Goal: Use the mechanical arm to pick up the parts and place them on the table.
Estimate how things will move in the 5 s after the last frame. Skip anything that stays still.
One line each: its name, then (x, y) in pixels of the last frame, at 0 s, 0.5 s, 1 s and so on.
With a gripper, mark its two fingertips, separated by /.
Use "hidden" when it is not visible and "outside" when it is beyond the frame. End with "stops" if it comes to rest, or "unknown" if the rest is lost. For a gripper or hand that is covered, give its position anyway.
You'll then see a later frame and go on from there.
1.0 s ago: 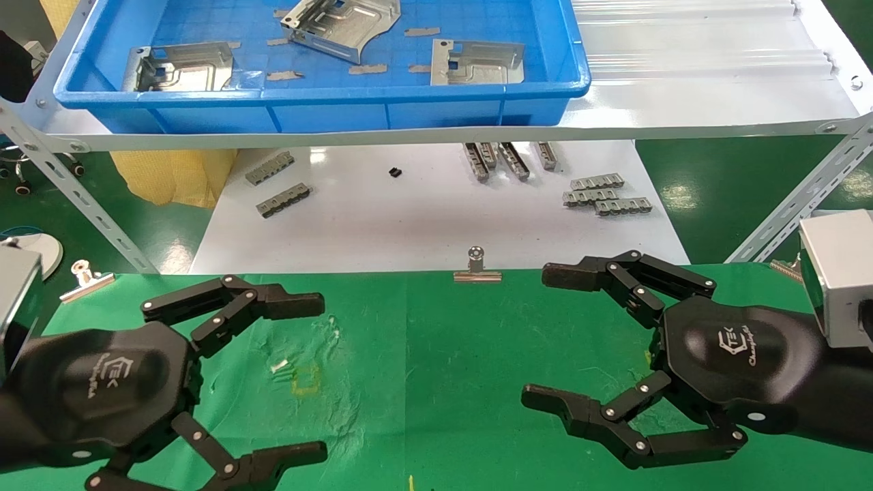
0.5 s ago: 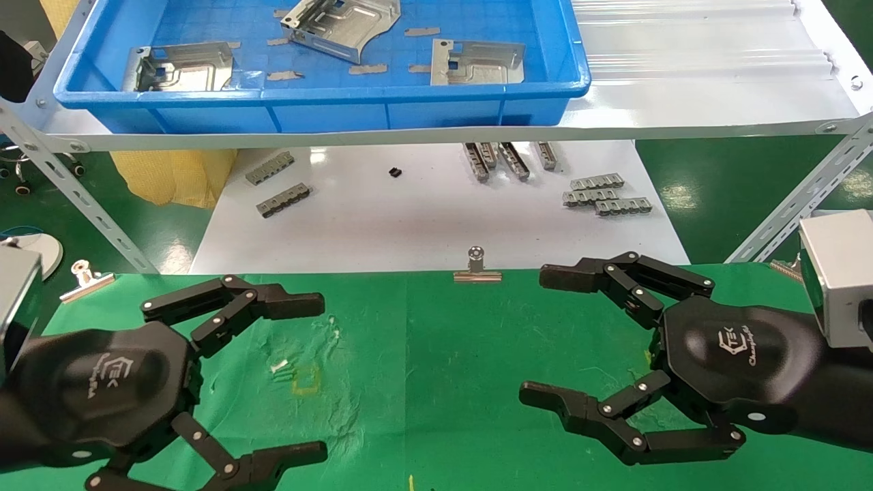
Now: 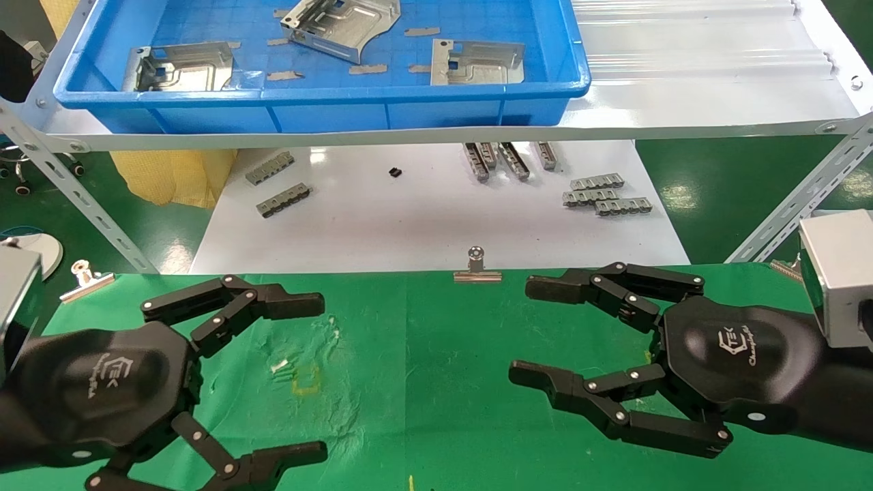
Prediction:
stamped metal plate: (342, 23) (342, 23) (342, 23) (342, 23) (342, 23) (342, 23) (342, 23) (342, 23) (342, 23) (345, 23) (336, 4)
robot's left gripper: (321, 436)/(320, 316) (321, 436)/(320, 316) (321, 436)/(320, 316) (321, 436)/(320, 316) (336, 353)/(325, 252) (366, 69)/(327, 14) outside (341, 11)/outside (339, 7)/outside (328, 1)/outside outside
robot's right gripper: (563, 364)/(569, 296) (555, 342)/(559, 311) (555, 329)/(555, 322) (555, 328)/(555, 323) (555, 328)/(555, 323) (555, 335)/(557, 317) (559, 356)/(565, 301) (569, 375)/(576, 290) (573, 380)/(580, 287) stops

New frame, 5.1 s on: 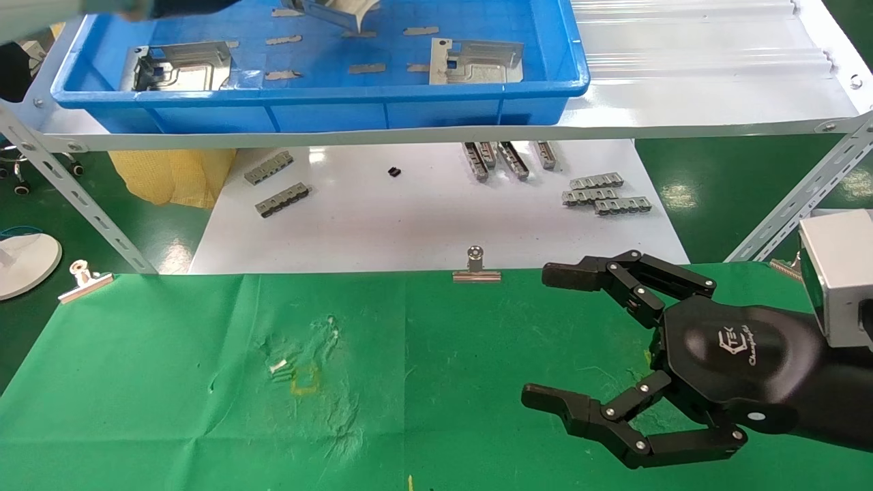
stamped metal plate: (334, 0) (321, 71) (307, 142) (299, 298) (298, 384) (305, 372) stops
robot's left gripper: outside outside (304, 125)/(301, 114) (314, 321)/(315, 310) (311, 344)/(313, 334) (313, 339)/(314, 324) (313, 342)/(313, 306) (317, 349)/(315, 292) (333, 345)/(325, 279) (337, 347)/(326, 273) (330, 376)/(321, 284)

